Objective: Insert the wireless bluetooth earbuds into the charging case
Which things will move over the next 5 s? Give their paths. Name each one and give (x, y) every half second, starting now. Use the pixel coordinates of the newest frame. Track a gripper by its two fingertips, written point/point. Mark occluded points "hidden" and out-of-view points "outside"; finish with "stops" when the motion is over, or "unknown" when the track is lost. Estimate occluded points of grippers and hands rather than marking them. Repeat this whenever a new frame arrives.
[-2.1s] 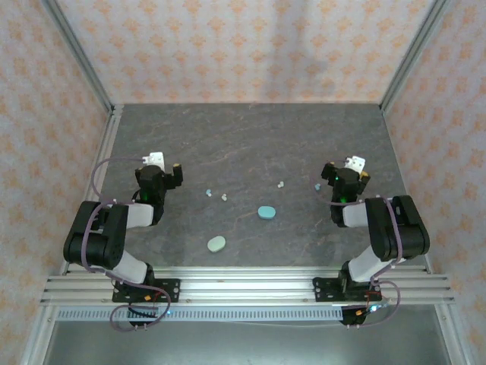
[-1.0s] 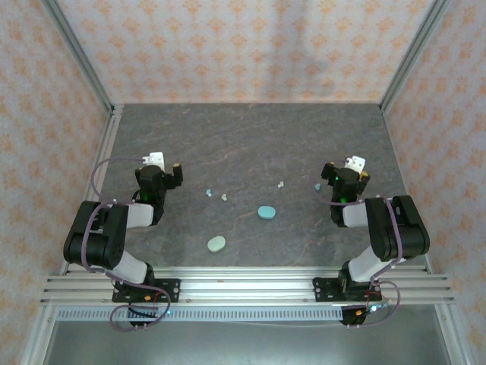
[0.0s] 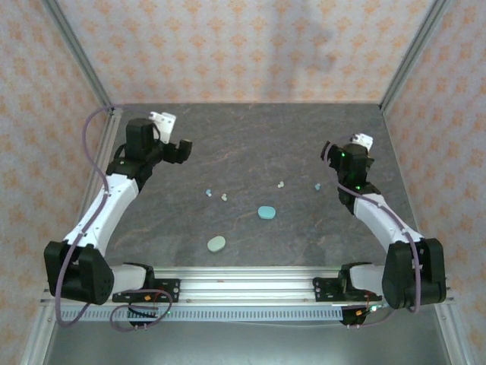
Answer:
robot's left gripper: (161, 133)/(187, 142) (215, 202)/(230, 223) (209, 220)/(226, 239) (208, 233)/(225, 249) (214, 238)/(226, 250) (217, 240)/(225, 248) (237, 218)/(243, 228) (248, 211)/(254, 221) (254, 205)/(260, 215) stops
robot's right gripper: (333, 145)/(359, 155) (280, 186)/(304, 190) (275, 195)/(299, 198) (275, 195)/(299, 198) (274, 194)/(299, 197) (273, 190)/(296, 197) (275, 186)/(293, 197) (266, 196)/(279, 205) (258, 207)/(270, 214) (256, 208)/(264, 213) (256, 209)/(259, 212)

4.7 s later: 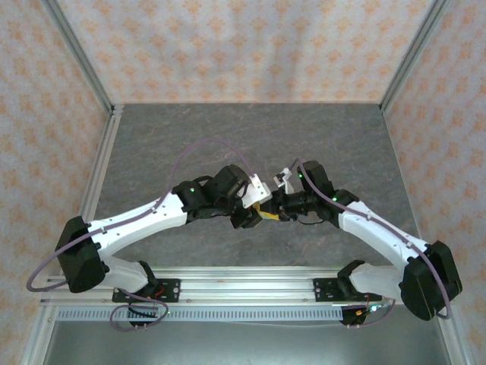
mint green charging case: hidden hidden (255, 185) (253, 170) (250, 157) (249, 153) (248, 150) (248, 149) (248, 150) (247, 155) (245, 162)
robot's left gripper: (255, 206)/(261, 217) (254, 200)/(261, 214) (235, 172)/(253, 189) (227, 160)/(245, 175) (238, 155)/(248, 167) (248, 153)/(253, 163) (250, 152)/(254, 160) (250, 149)/(254, 158) (250, 151)/(254, 157) (248, 155)/(252, 162) (243, 163)/(246, 170)
robot's right gripper: (256, 209)/(261, 213) (255, 207)/(258, 210) (258, 188)/(260, 192) (257, 164)/(257, 168) (256, 154)/(257, 159) (255, 150)/(256, 154) (255, 147)/(255, 152) (254, 148)/(254, 152) (255, 148)/(254, 152) (255, 150)/(257, 163) (264, 160)/(277, 156)

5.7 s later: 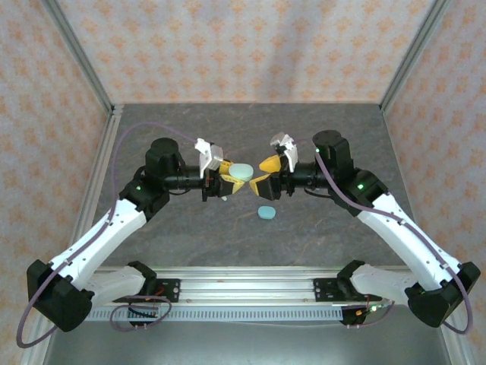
mint green charging case: (241, 172) (241, 173) (239, 172) (238, 171) (239, 171) (241, 173) (242, 174) (239, 171) (231, 177) (228, 178) (226, 179)
robot's left gripper: (241, 172)/(243, 181) (241, 175)/(243, 183) (241, 174)/(242, 182) (240, 173)/(242, 181) (240, 172)/(242, 180) (242, 179)/(243, 187) (243, 180)/(244, 188) (239, 176)/(241, 184) (230, 183)/(232, 190) (226, 184)/(229, 191) (226, 185)/(228, 193)
robot's right gripper: (251, 183)/(260, 168) (248, 182)/(255, 169) (246, 179)/(250, 171) (246, 175)/(250, 169) (246, 171)/(250, 167) (249, 154)/(255, 151) (251, 152)/(258, 149) (263, 148)/(273, 148) (256, 165)/(265, 166) (232, 190)/(235, 191) (224, 189)/(229, 191)

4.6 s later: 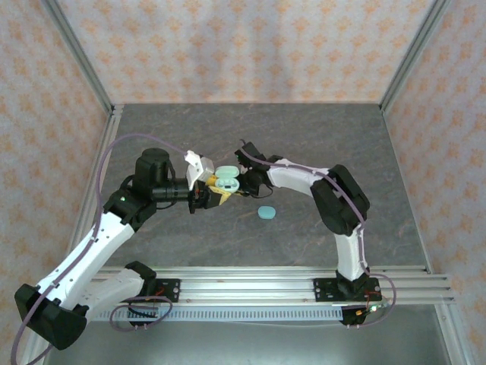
robot's right gripper: (230, 191)/(233, 192) (223, 192)/(229, 193) (215, 195)/(221, 196) (213, 199)/(220, 199) (218, 198)/(224, 200) (212, 206)/(216, 208) (213, 207)/(220, 211) (218, 205)/(225, 208) (220, 201)/(226, 203) (222, 199)/(228, 201) (225, 200)/(226, 200)

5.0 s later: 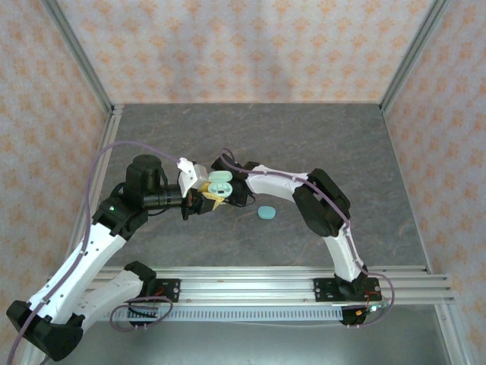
mint green charging case: (220, 184) (223, 180) (226, 174) (229, 166) (230, 166) (229, 167) (228, 167) (228, 167) (228, 167) hidden hidden
mint green earbud: hidden hidden hidden (259, 174) (241, 173) hidden hidden hidden hidden hidden hidden
robot's left gripper: (219, 189)/(222, 197) (221, 188)/(224, 196) (226, 176)/(230, 184) (227, 170)/(231, 178) stops
robot's right gripper: (225, 200)/(226, 200) (248, 186)/(249, 187) (275, 180)/(275, 180) (265, 170)/(266, 170) (243, 168)/(243, 168) (233, 167)/(233, 167) (230, 167)/(231, 167) (228, 168)/(231, 168) (227, 169)/(232, 169) stops

